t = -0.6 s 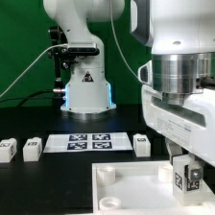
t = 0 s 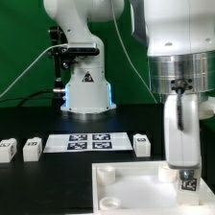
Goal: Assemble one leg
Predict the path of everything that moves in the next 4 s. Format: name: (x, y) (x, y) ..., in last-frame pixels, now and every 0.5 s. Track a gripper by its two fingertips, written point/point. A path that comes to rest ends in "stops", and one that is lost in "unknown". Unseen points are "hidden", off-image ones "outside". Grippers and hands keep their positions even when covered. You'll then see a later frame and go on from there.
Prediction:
gripper: (188, 167)/(187, 176) (187, 163)/(190, 181) (180, 163)/(213, 177) (164, 170)/(211, 174) (172, 172)/(201, 173) (177, 170)/(196, 175) (181, 169)/(191, 177) (185, 167)/(188, 178) (184, 164)/(190, 184)

